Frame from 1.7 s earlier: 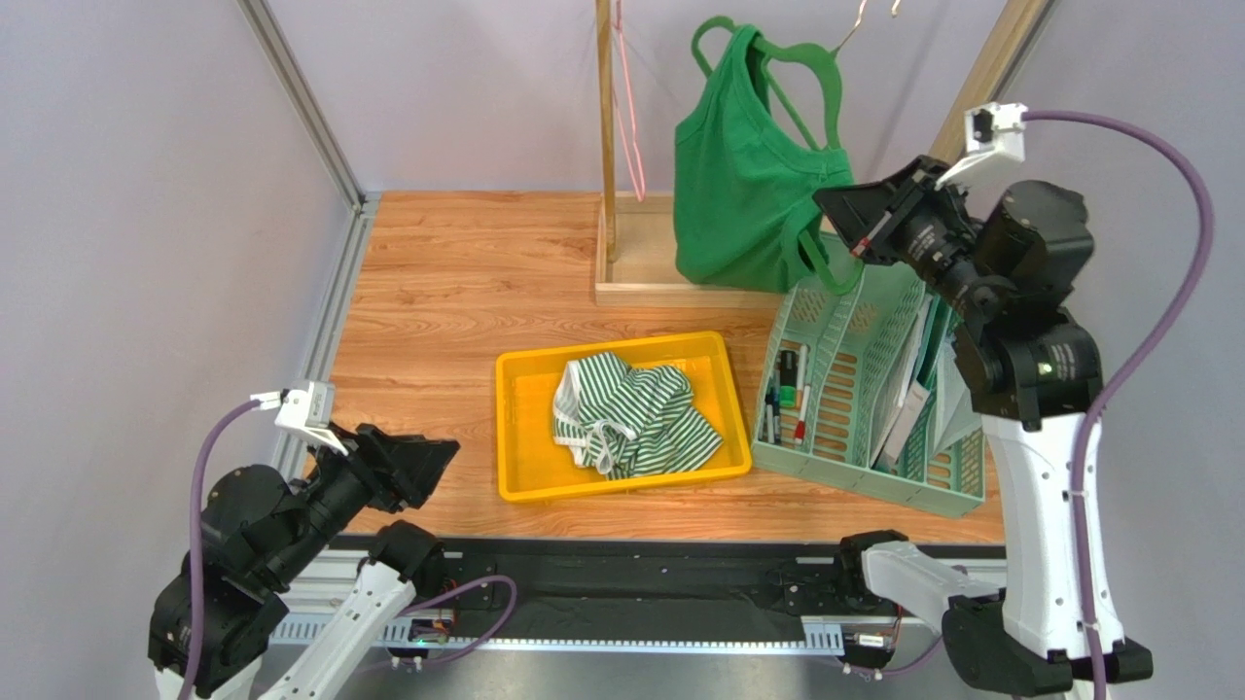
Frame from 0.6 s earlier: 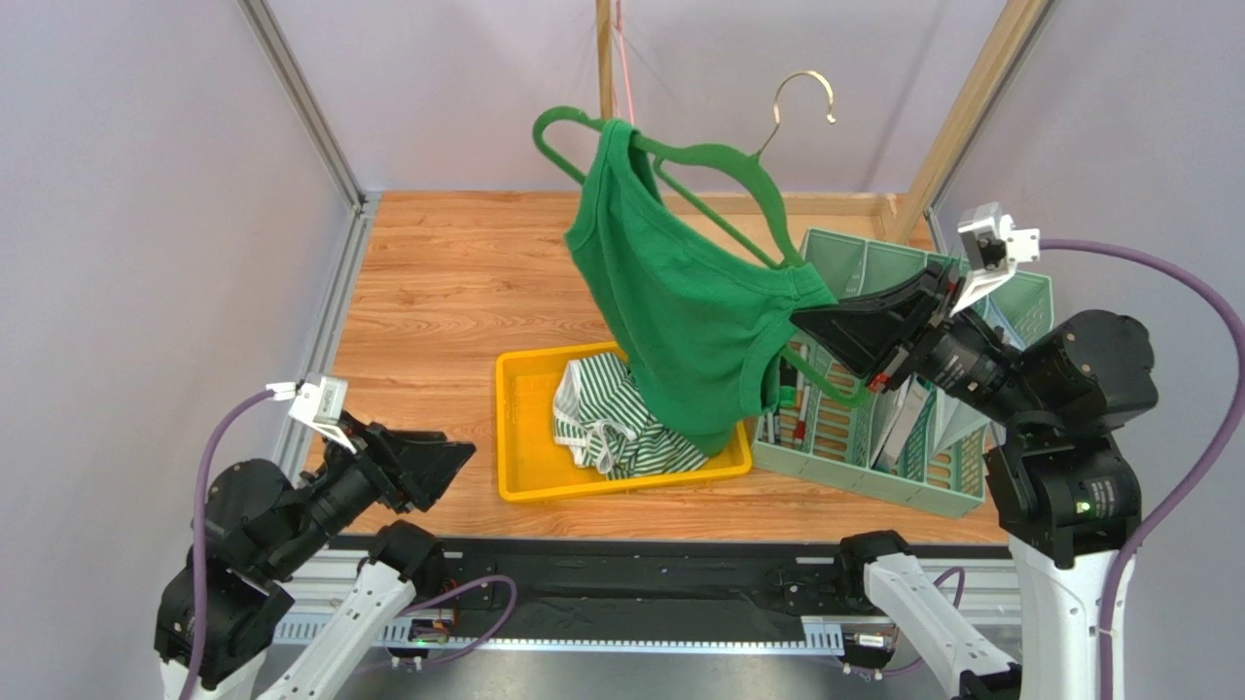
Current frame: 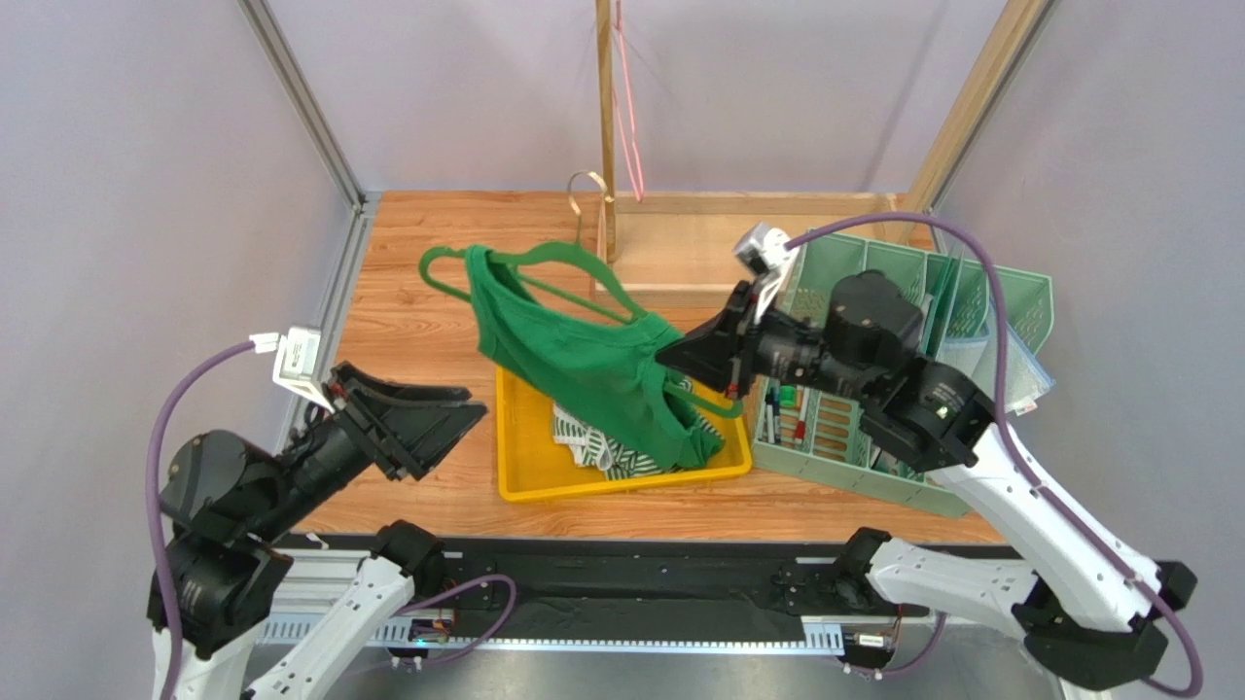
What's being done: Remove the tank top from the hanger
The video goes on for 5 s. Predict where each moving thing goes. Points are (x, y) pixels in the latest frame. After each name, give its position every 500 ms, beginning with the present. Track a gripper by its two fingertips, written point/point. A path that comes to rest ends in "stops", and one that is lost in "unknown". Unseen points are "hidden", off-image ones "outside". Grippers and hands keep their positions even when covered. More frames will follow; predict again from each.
green tank top: (599, 373) (597, 398) (588, 391) (578, 393) (585, 348) (594, 344) (583, 373) (567, 400) (564, 409) (564, 405) (569, 390)
green hanger: (580, 311) (541, 321) (518, 312) (507, 321) (537, 288) (527, 306) (507, 340) (486, 388) (482, 413) (480, 416) (472, 399)
robot's left gripper: (468, 385)/(485, 398) (484, 344)/(501, 340) (498, 329)/(517, 318) (513, 315)/(533, 302) (530, 314)/(531, 314) (522, 331)/(522, 331) (502, 367)/(502, 367) (476, 421)/(476, 421) (473, 434)/(473, 434) stops
robot's right gripper: (659, 352)/(659, 352) (593, 361)/(593, 361) (573, 361)/(573, 361) (563, 379)/(563, 379) (553, 403)/(574, 386) (593, 401)/(629, 358) (516, 368)/(560, 327) (476, 321)/(513, 286) (495, 301)/(497, 299) (506, 257)/(506, 257) (543, 216)/(543, 216)

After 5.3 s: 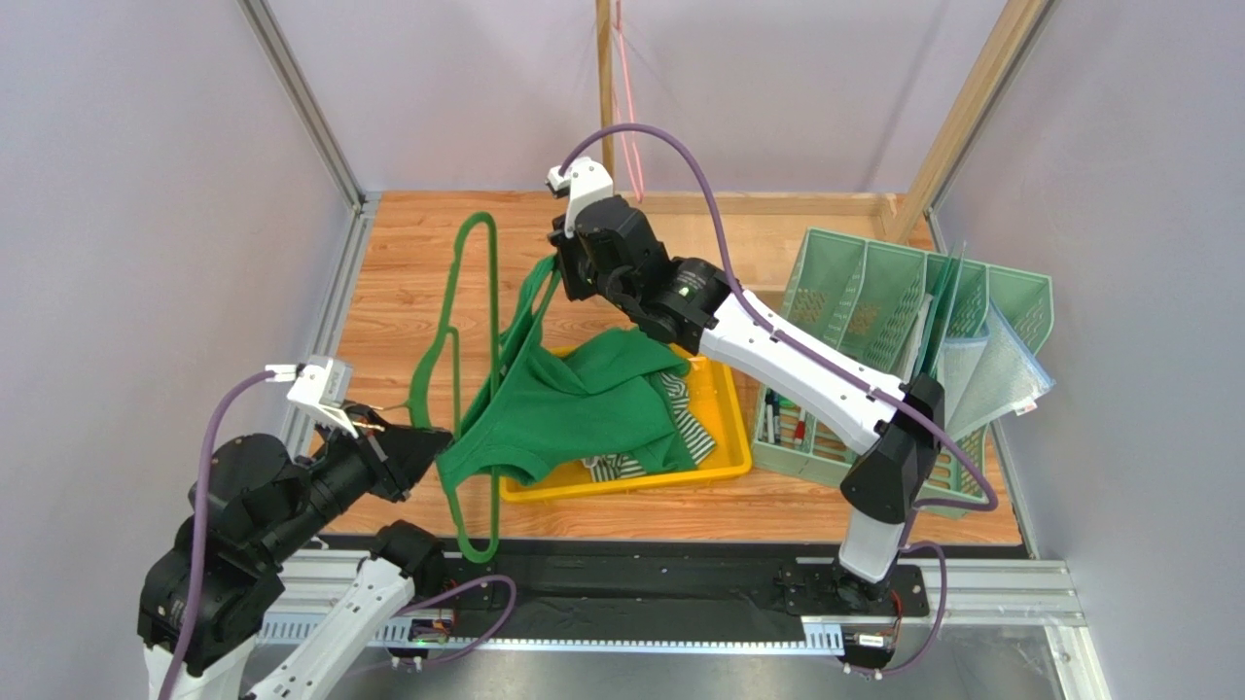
green tank top: (576, 401) (578, 399) (611, 385) (619, 367) (631, 356) (629, 363) (631, 395) (638, 402) (634, 412) stops
green hanger: (461, 389) (440, 273) (396, 212) (318, 285) (342, 303) (360, 312) (424, 318) (444, 330) (458, 341) (479, 373) (505, 416)
robot's left gripper: (450, 427)/(450, 427) (441, 329)/(441, 329) (412, 273)/(412, 273) (342, 356)/(342, 356) (358, 365)/(358, 365) (367, 373)/(367, 373) (421, 374)/(421, 374) (434, 381)/(434, 381) (447, 385)/(447, 385) (461, 413)/(461, 413) (481, 450)/(481, 450)
robot's right gripper: (561, 258)/(561, 258) (572, 290)/(572, 290) (597, 274)/(597, 274) (613, 238)/(613, 238) (641, 190)/(641, 190) (629, 236)/(629, 236) (654, 339)/(654, 339) (677, 359)/(677, 359) (645, 378)/(645, 378) (625, 418)/(636, 414) (628, 370)/(677, 338)

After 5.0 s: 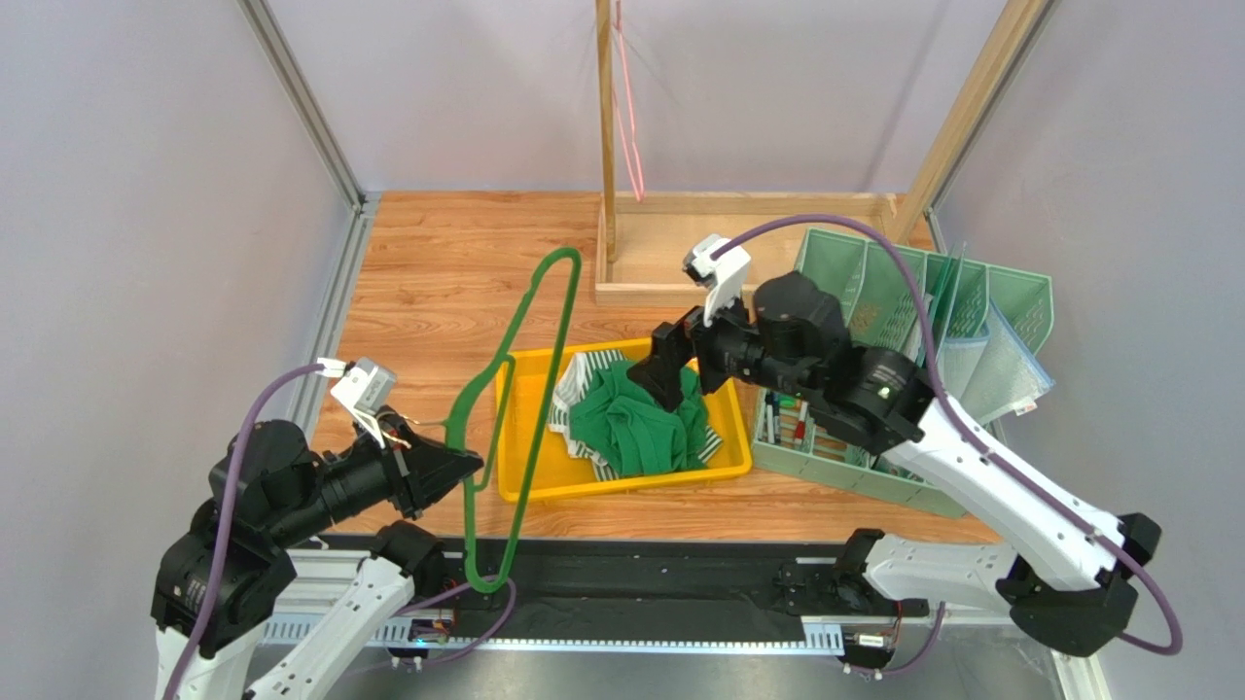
green hanger: (508, 420) (533, 466) (543, 478) (540, 471) (545, 437) (629, 409) (643, 415) (636, 433) (634, 460) (634, 471) (638, 504)
robot's left gripper: (482, 453)/(482, 453) (492, 507)/(492, 507) (497, 517)/(497, 517) (485, 494)/(501, 529) (469, 476)/(496, 509) (400, 448)/(437, 463) (454, 387)/(489, 394) (491, 369)/(526, 387) (514, 381)/(534, 398) (515, 407)/(533, 427) (525, 446)/(526, 449)
robot's right gripper: (629, 369)/(676, 336) (610, 346)/(625, 305) (613, 365)/(609, 350) (612, 366)/(612, 366) (640, 346)/(640, 346) (703, 360)/(703, 360) (712, 377)/(712, 377) (723, 408)/(723, 408) (728, 429)/(728, 429) (733, 436)/(733, 436) (743, 471)/(743, 471)

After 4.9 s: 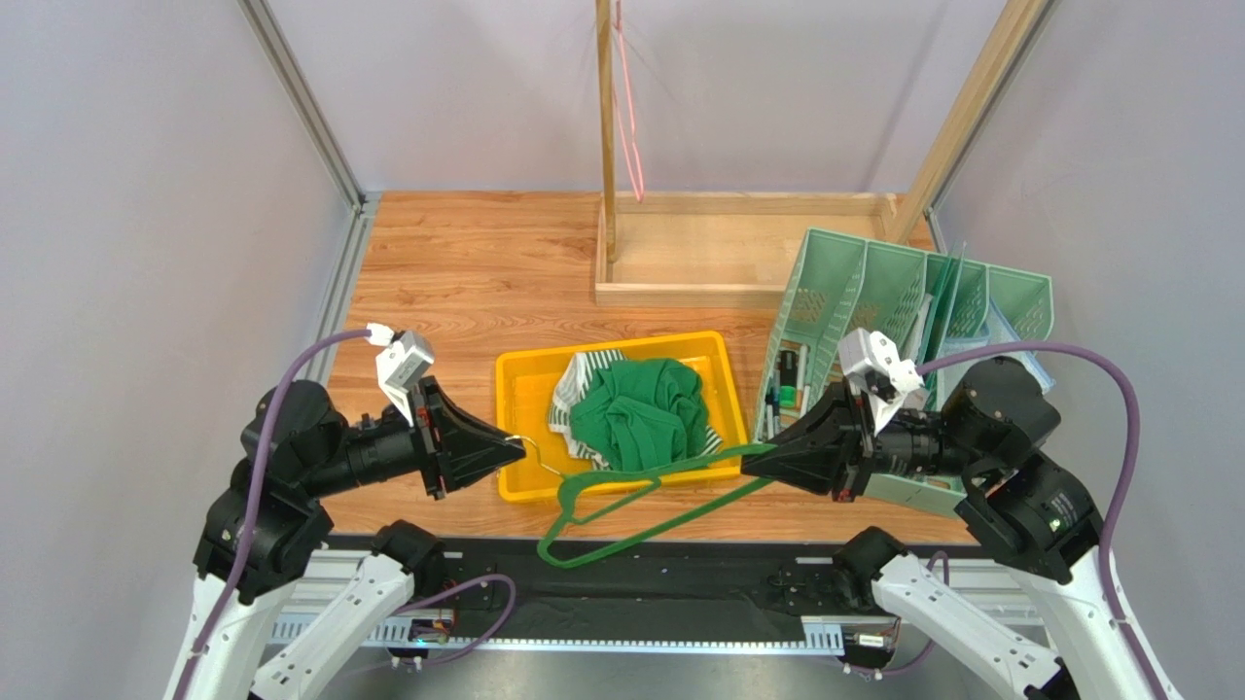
green hanger: (638, 500) (634, 538) (628, 556) (634, 545) (697, 418) (806, 316) (771, 195) (744, 91) (788, 55) (764, 64) (750, 69)
robot's left gripper: (523, 438)/(526, 445) (522, 473)/(522, 473) (513, 451)/(518, 504) (448, 432)/(480, 490) (381, 424)/(432, 455) (386, 422)/(436, 451) (402, 428)/(447, 453) (404, 440)/(447, 461) stops
robot's right gripper: (741, 462)/(741, 462) (750, 497)/(750, 497) (749, 497)/(749, 497) (748, 491)/(748, 491) (812, 401)/(812, 401) (899, 341)/(899, 341) (836, 230)/(836, 230) (811, 135)/(811, 135) (848, 110)/(848, 110) (820, 112)/(820, 112) (812, 121)/(812, 122)

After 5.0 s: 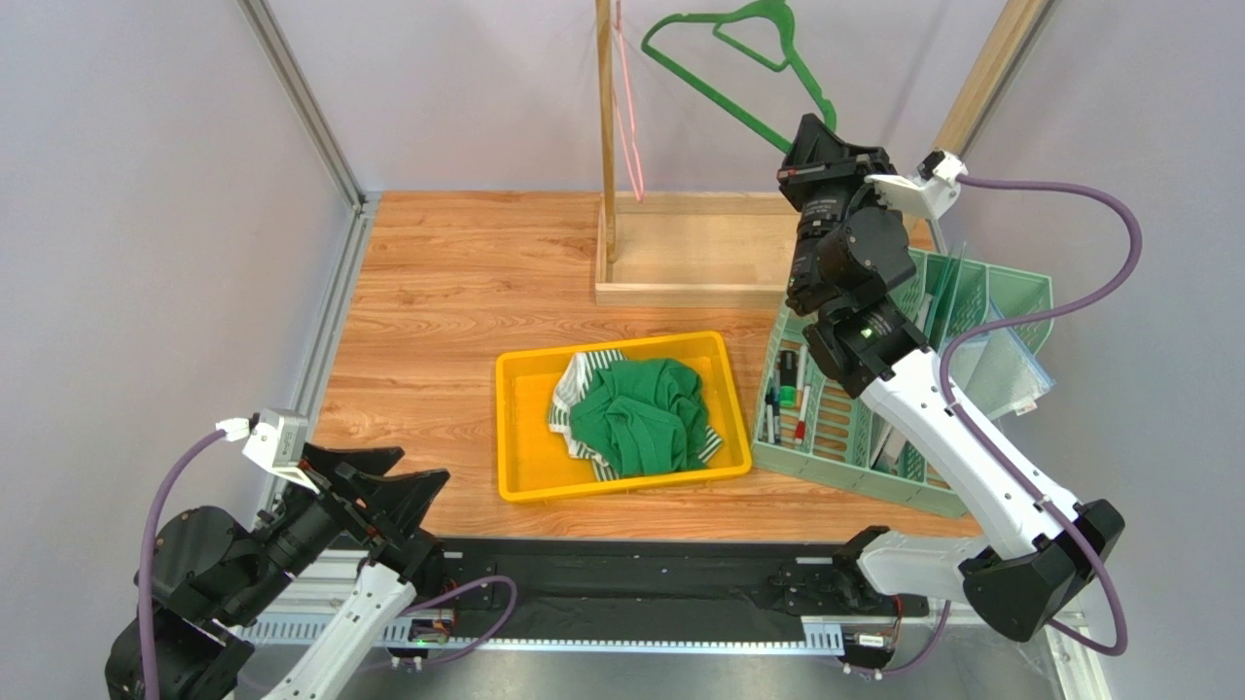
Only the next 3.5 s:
green hanger: (749, 68) (768, 82) (761, 85) (745, 90) stops
robot's left gripper: (403, 445)/(446, 464) (411, 447)/(454, 464) (416, 447)/(459, 464) (419, 447)/(461, 465) (462, 431)/(499, 447) (523, 444)/(545, 457) (552, 449)/(567, 455) (545, 448)/(566, 455)
robot's right gripper: (812, 121)/(812, 122) (768, 154)/(768, 154) (759, 156)/(768, 154) (752, 173)/(826, 175) (696, 331)/(730, 322) (693, 459)/(703, 445) (724, 420)/(750, 424) (727, 421)/(755, 426)

